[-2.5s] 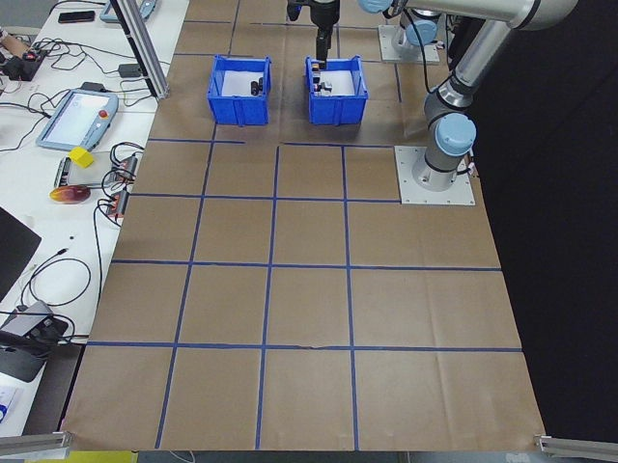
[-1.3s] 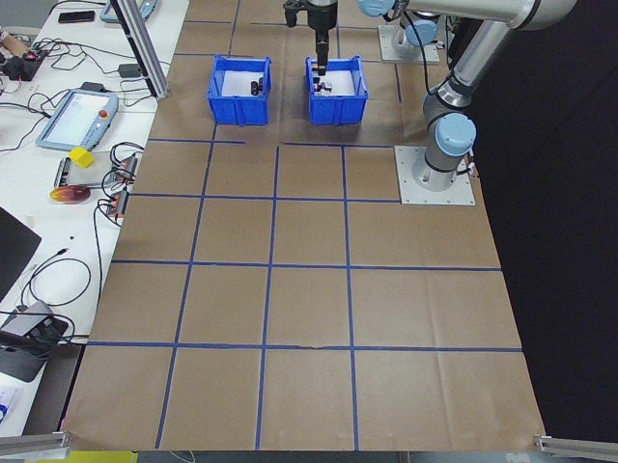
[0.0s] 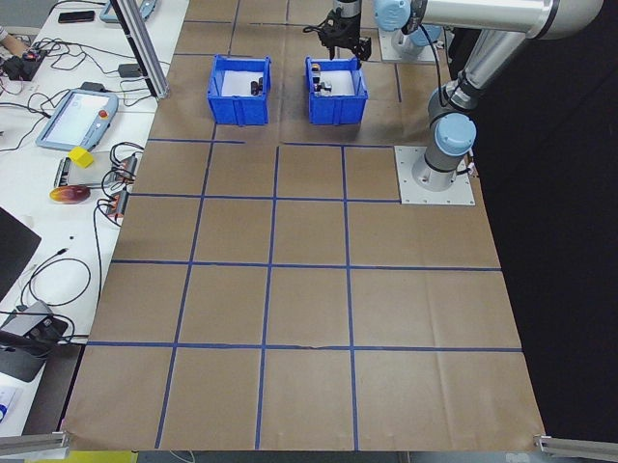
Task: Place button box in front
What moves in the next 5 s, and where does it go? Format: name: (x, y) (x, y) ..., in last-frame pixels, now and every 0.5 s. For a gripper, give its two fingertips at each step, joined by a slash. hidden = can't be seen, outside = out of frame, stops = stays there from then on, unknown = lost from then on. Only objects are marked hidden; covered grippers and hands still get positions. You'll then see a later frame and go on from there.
blue bin with few buttons: (239, 90) (239, 90) (239, 90) (239, 90) (239, 90) (238, 87) (235, 80) (230, 62) (229, 37) (233, 11) (247, 5)
blue bin with several buttons: (336, 91) (336, 91) (336, 91) (336, 91) (336, 91) (338, 91) (341, 91) (343, 90) (330, 90) (302, 91) (266, 85)
robot's left gripper: (357, 69)/(333, 60) (375, 63)/(349, 64) (379, 69)/(355, 71) (381, 72)/(357, 75) (376, 73)/(353, 76) (372, 79)/(356, 81) (364, 85)/(364, 85) (367, 84)/(367, 84) (359, 82)/(359, 82) (326, 86)/(326, 86) (292, 80)/(292, 80)
robot's right gripper: outside (275, 24)/(252, 20) (272, 48)/(248, 46) (273, 70)/(250, 70) (270, 88)/(255, 88) (266, 90)/(263, 90) (264, 86)/(262, 86) (260, 63)/(258, 63) (254, 39)/(252, 39) (259, 8)/(257, 8) outside

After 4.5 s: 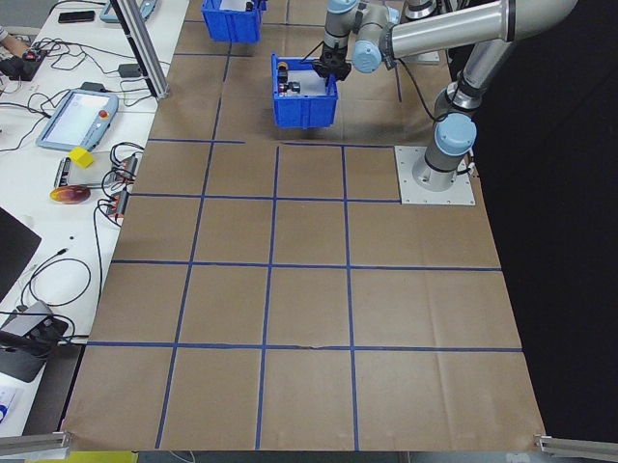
blue bin with few buttons: (232, 12) (246, 6) (265, 4) (283, 5) hidden (303, 21) (315, 30) (322, 42) (326, 54) (328, 65) (331, 77)
blue bin with several buttons: (304, 92) (269, 86) (248, 85) (239, 88) stops
robot's left gripper: (328, 86)/(328, 86) (294, 81)/(294, 80) (270, 80)/(269, 79) (274, 80)/(257, 76) (277, 73)/(256, 67) (295, 82)/(274, 70) (318, 89)/(305, 72) (321, 87)/(322, 69) (333, 87)/(336, 68) (329, 78)/(332, 59) (322, 68)/(327, 50)
robot's right gripper: (259, 9)/(257, 9) outside outside outside outside (330, 11)/(328, 11) (340, 27)/(337, 27) (347, 39)/(345, 39) (353, 54)/(350, 54) (352, 69)/(349, 69) (364, 71)/(343, 70)

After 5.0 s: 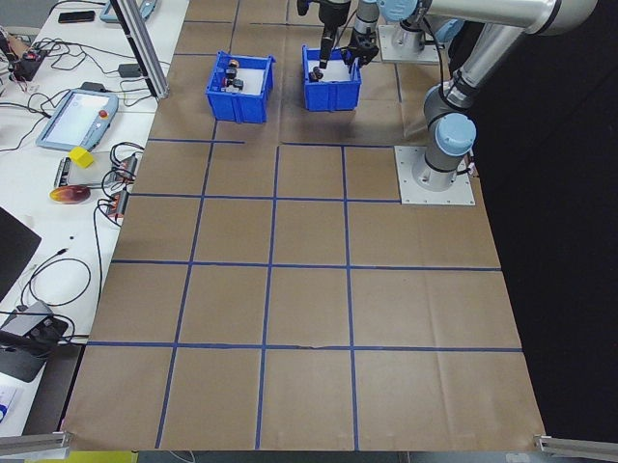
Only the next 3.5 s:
robot's left gripper: (323, 68)/(327, 50) (324, 71)/(328, 53) (314, 73)/(319, 54) (310, 74)/(315, 56) (314, 71)/(318, 52) (318, 70)/(322, 51) stops
robot's right gripper: (364, 71)/(343, 70) (361, 62)/(339, 60) (349, 38)/(327, 34) (326, 11)/(306, 1) outside outside outside outside

